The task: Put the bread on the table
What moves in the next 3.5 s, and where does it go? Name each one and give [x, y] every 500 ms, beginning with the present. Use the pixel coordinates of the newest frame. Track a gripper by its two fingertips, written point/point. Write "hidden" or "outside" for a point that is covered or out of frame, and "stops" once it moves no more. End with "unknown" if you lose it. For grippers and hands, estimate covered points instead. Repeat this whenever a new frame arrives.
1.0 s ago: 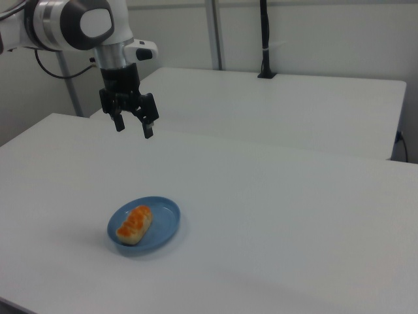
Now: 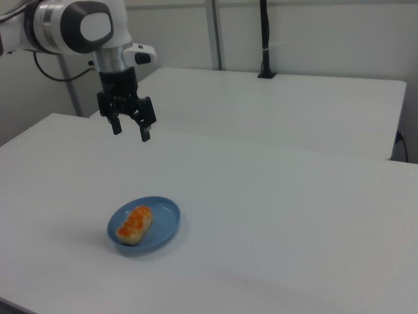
golden bread roll: [135, 225] [135, 225] [135, 225] [131, 218] [122, 201] [114, 185] [110, 176] [112, 179]
gripper: [146, 141]/[120, 135] [151, 187]/[125, 182] [148, 222]/[122, 218] [147, 226]/[131, 223] [143, 200]/[132, 198] [110, 167]/[99, 164] [118, 179]/[105, 177] [121, 159]/[99, 153]

